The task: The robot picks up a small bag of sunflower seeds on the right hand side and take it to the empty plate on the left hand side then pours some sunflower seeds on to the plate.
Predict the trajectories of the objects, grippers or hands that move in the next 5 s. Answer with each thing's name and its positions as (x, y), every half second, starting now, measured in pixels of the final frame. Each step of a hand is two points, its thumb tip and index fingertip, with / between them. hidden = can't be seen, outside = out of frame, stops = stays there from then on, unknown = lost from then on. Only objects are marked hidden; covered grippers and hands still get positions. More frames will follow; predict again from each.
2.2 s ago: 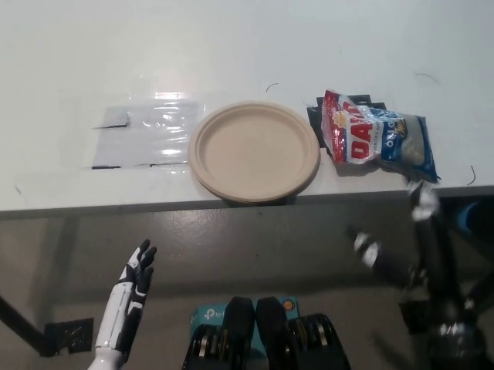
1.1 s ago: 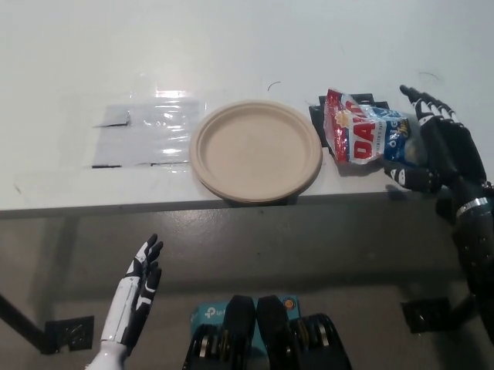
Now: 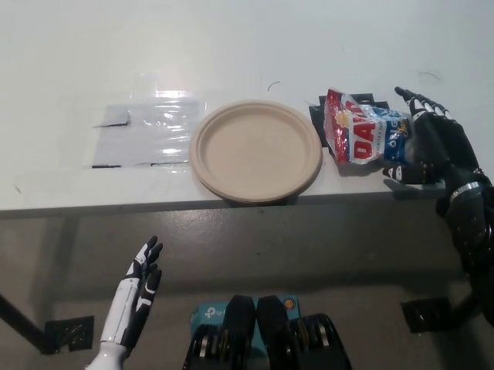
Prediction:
red, white and blue sunflower seed bag: (377, 136) (377, 136) (377, 136) (384, 132) (396, 124) (392, 113) (369, 82) (355, 85) (333, 94) (310, 112) (306, 122)
left robot hand: (159, 271)/(155, 237) (157, 273)/(154, 240) (157, 274)/(154, 240) (154, 272)/(151, 240) (148, 267)/(147, 240) (147, 264)/(144, 237) (147, 262)/(144, 235) (147, 256)/(144, 228) (147, 254)/(145, 226) (147, 249)/(145, 222) (147, 245)/(145, 218)
right robot hand: (384, 172)/(397, 89) (385, 175)/(396, 95) (381, 172)/(392, 100) (387, 157)/(400, 103) (399, 136)/(417, 107) (392, 132)/(415, 86) (365, 86)/(387, 47) (357, 94)/(367, 55) (339, 105)/(334, 67) (318, 119)/(302, 88) (312, 126)/(292, 100)

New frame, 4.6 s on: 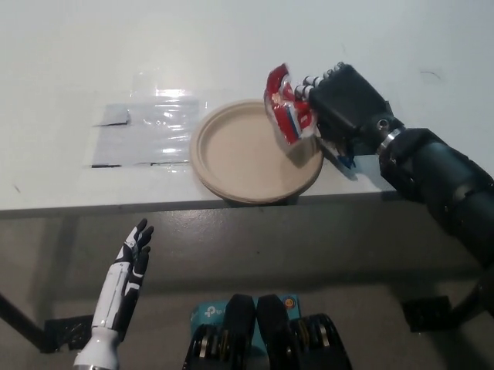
red, white and blue sunflower seed bag: (306, 116) (306, 123) (306, 121) (304, 103) (297, 102) (289, 122) (291, 127) (294, 114) (297, 100) (305, 92) (335, 85)
left robot hand: (147, 248)/(145, 220) (147, 244)/(145, 217) (148, 244)/(146, 214) (151, 249)/(149, 214) (152, 250)/(152, 215) (151, 255)/(152, 219) (150, 260)/(151, 222) (150, 259)/(151, 220) (152, 258)/(152, 219) (151, 260)/(152, 221) (143, 272)/(144, 234)
right robot hand: (313, 122)/(296, 92) (311, 127)/(291, 102) (307, 122)/(287, 102) (300, 105)/(281, 88) (291, 104)/(272, 90) (280, 126)/(260, 113) (280, 130)/(261, 119) (283, 116)/(264, 105) (287, 102)/(267, 90) (296, 93)/(277, 79) (330, 84)/(314, 63)

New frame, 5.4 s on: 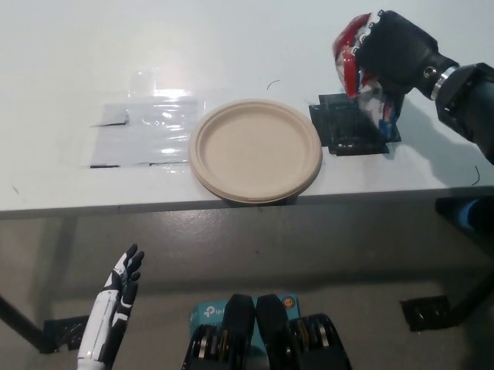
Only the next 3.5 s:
red, white and blue sunflower seed bag: (368, 72) (366, 81) (351, 94) (340, 109) stops
left robot hand: (134, 284)/(135, 246) (133, 287)/(133, 248) (133, 293)/(133, 252) (132, 297)/(131, 258) (133, 298)/(132, 261) (134, 299)/(133, 262) (134, 294)/(134, 258) (136, 278)/(137, 243)
right robot hand: (367, 72)/(351, 49) (365, 83)/(348, 57) (351, 103)/(333, 67) (336, 129)/(324, 82) (319, 127)/(317, 77) (308, 117)/(313, 66) (303, 164)/(324, 92) (305, 254)/(336, 166)

